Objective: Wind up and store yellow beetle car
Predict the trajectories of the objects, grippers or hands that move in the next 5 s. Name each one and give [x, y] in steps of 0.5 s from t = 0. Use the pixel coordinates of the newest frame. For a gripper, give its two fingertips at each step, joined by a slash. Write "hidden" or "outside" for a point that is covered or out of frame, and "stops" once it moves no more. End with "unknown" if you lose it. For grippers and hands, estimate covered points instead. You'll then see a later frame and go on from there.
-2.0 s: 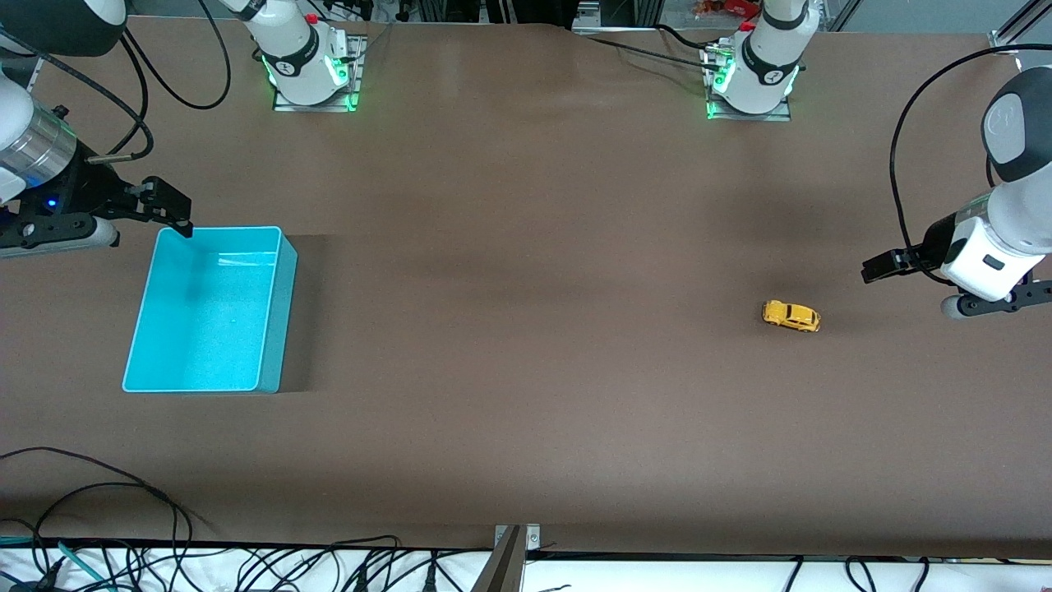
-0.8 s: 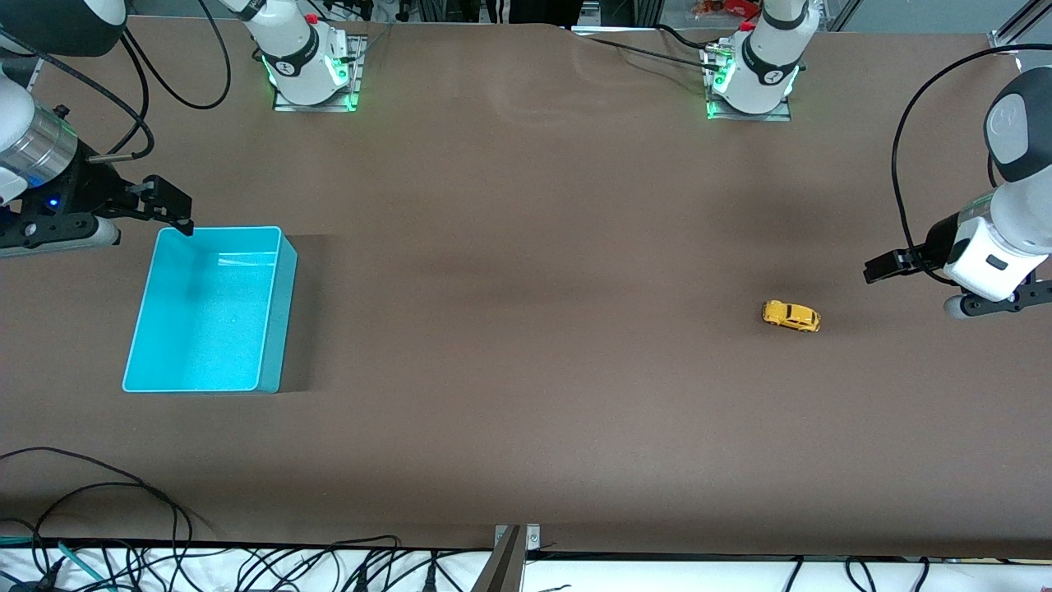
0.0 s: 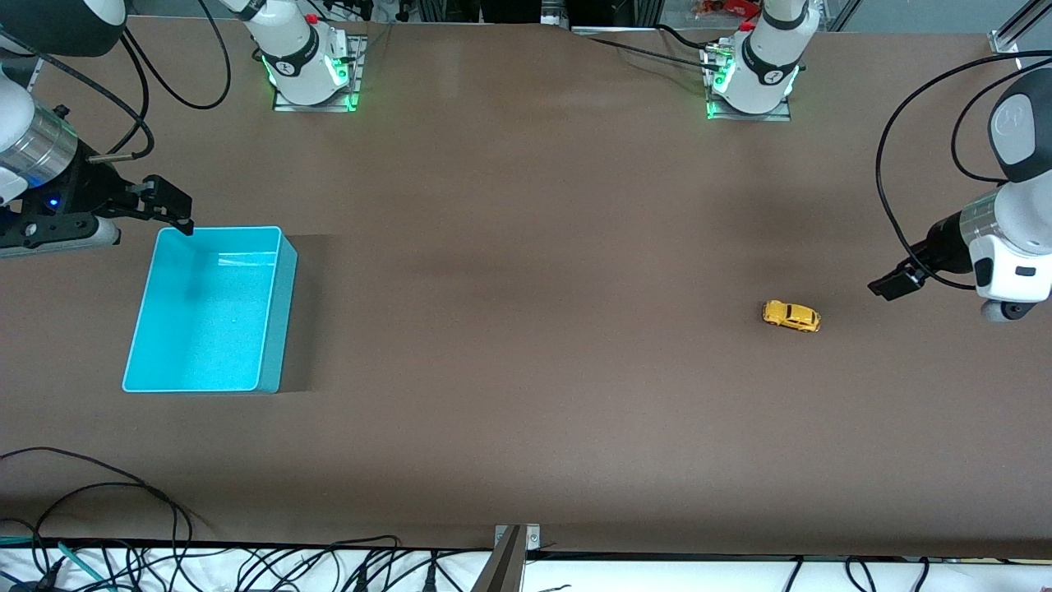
yellow beetle toy car: [791, 316] [791, 316] [791, 316] [791, 316] [791, 316] [791, 316] [791, 316] [791, 317] [763, 315] [731, 313] [729, 314]
right gripper: [888, 271]/[870, 288] [886, 246]/[882, 301] [856, 264]/[868, 319] [821, 277]/[833, 329] [786, 282]/[791, 328] [792, 290]/[795, 335] [788, 294]/[792, 337] [790, 304]/[789, 330] [764, 304]/[762, 327] [732, 301]/[729, 324] [730, 302]/[727, 325]

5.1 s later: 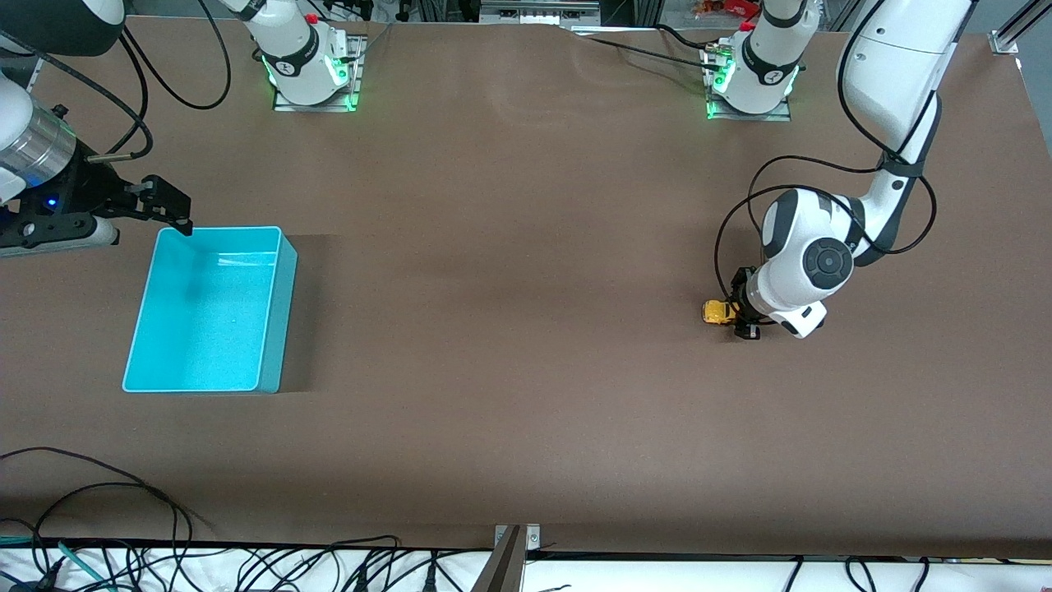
yellow beetle toy car: [730, 314] [751, 318] [771, 320] [790, 322] [803, 324] [814, 326] [820, 328] [814, 330] [728, 318] [573, 294] [463, 277]
right gripper: [731, 303]/[728, 326] [753, 306]/[749, 329] [771, 307]/[768, 331] [790, 309]/[787, 334] [803, 311]/[801, 336] [814, 313]/[813, 338] [819, 314]/[818, 342] [821, 315]/[824, 355] [828, 315]/[833, 363] [842, 314]/[842, 363] [858, 312]/[858, 351]

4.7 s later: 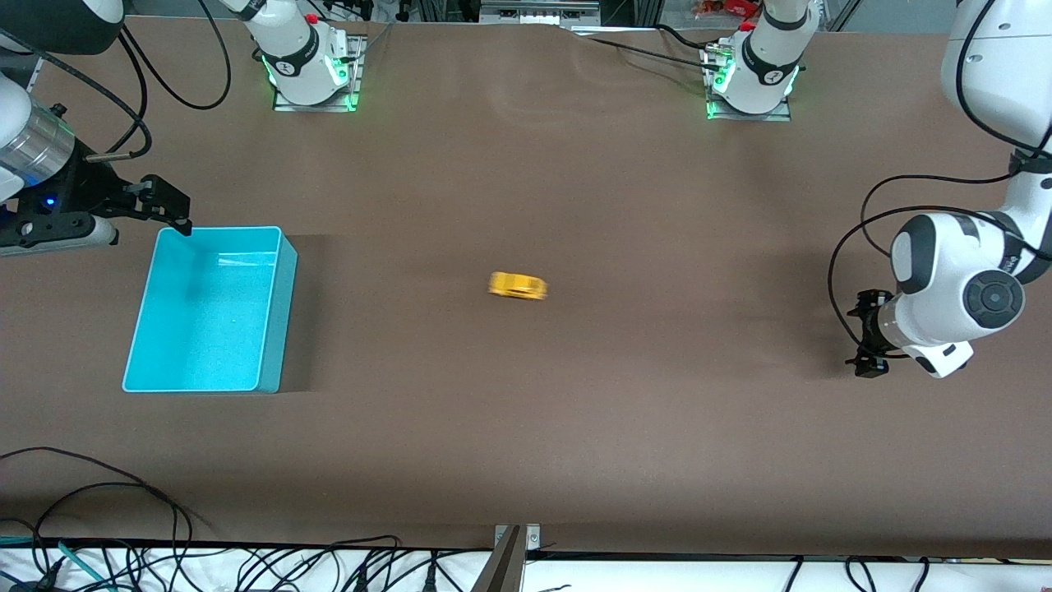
yellow beetle toy car: [518, 286] [432, 272] [346, 258] [329, 255] [329, 255] [329, 255] [329, 255] [329, 255] [329, 255] hidden hidden
left gripper: [189, 232]/[117, 242] [189, 232]/[117, 242] [189, 232]/[117, 242] [190, 234]/[117, 244] [190, 237]/[118, 247] [208, 241]/[141, 254] [237, 244]/[180, 265] [270, 247]/[225, 277] [318, 247]/[288, 293] [337, 253]/[318, 300] [334, 252]/[318, 299]
right gripper: [847, 314]/[845, 363] [864, 310]/[866, 345] [882, 307]/[887, 326] [897, 292]/[899, 308] [910, 275]/[908, 290] [911, 266]/[907, 282] [902, 264]/[899, 281] stops

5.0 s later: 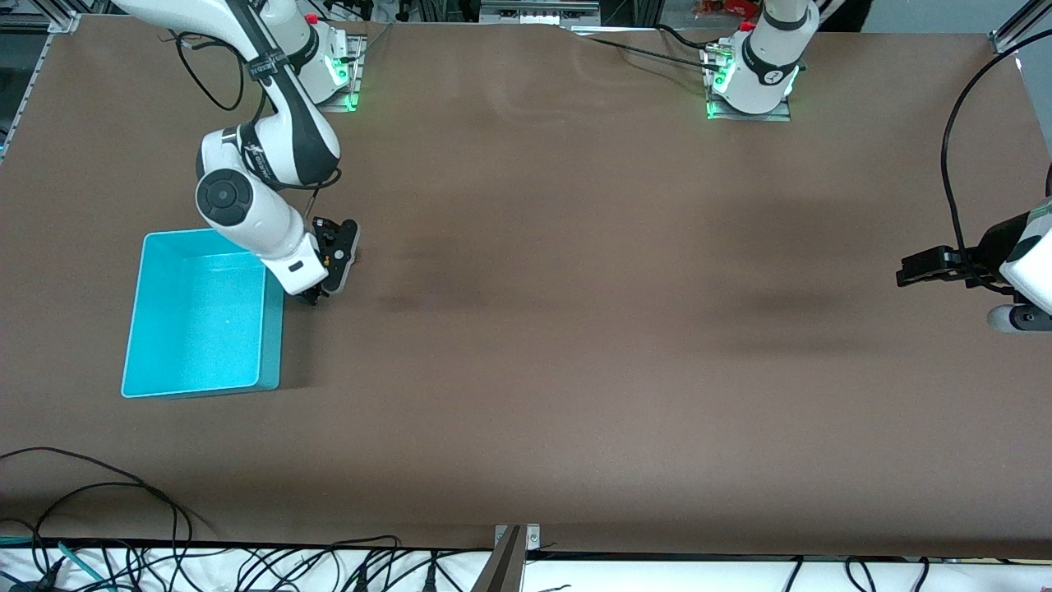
yellow beetle toy car: hidden [329, 255] [329, 255] [329, 255] [329, 256] [329, 257] [321, 258] [309, 251] [272, 261] [221, 279] [213, 281]
left gripper: [335, 253]/[319, 301] [326, 243]/[313, 284] [329, 241]/[318, 278] [332, 241]/[323, 276] [333, 244]/[325, 274] [331, 247]/[325, 272] [323, 246]/[318, 271] [309, 240]/[303, 265] [271, 251]/[265, 276] [219, 269]/[216, 294] [210, 271]/[210, 295]

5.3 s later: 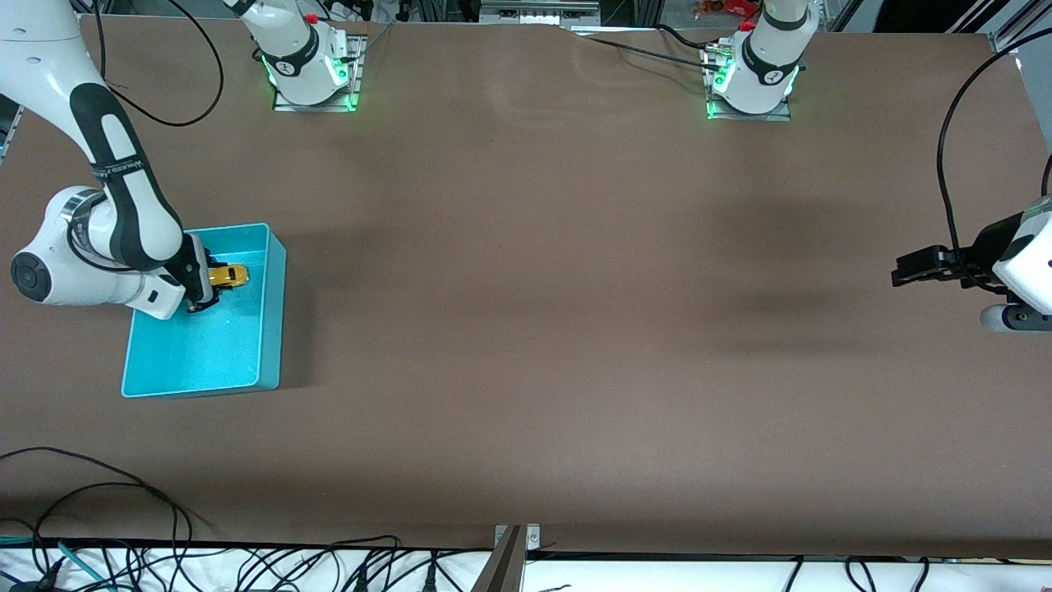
left gripper: [220, 266]/[222, 291] [225, 264]/[227, 308] [215, 251]/[212, 303] [200, 235]/[188, 289] [198, 216]/[172, 267] [222, 200]/[170, 236] [227, 206]/[164, 232] [226, 218]/[159, 237] [218, 225]/[150, 240] [208, 228]/[138, 243] [198, 233]/[128, 247]

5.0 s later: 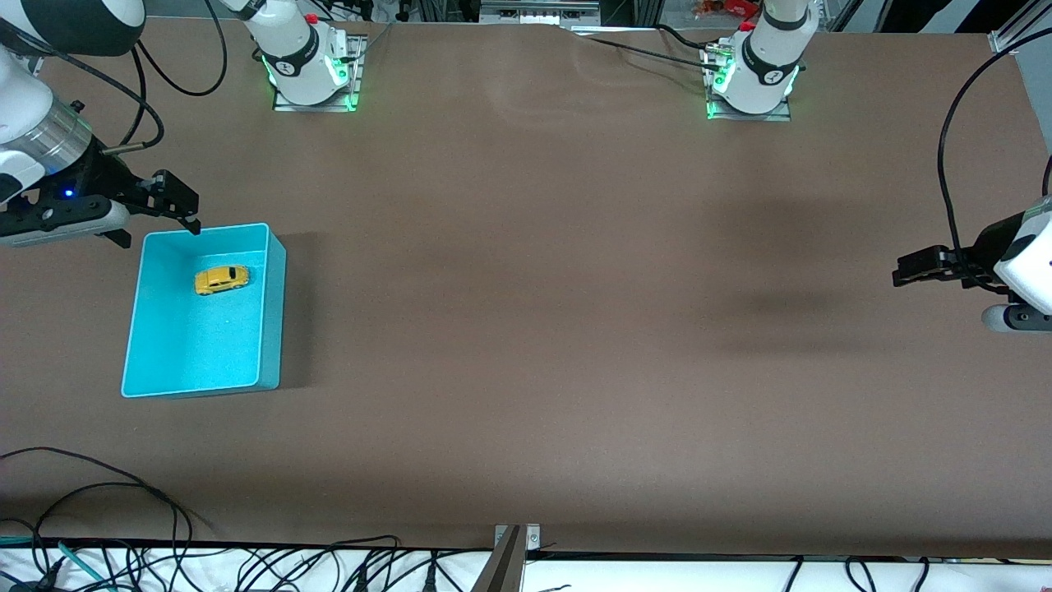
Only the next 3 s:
left gripper: [199, 232]/[128, 247] [194, 239]/[123, 252] [191, 240]/[118, 253] [187, 240]/[115, 253] [186, 240]/[113, 253] [184, 240]/[112, 253] [176, 240]/[104, 253]

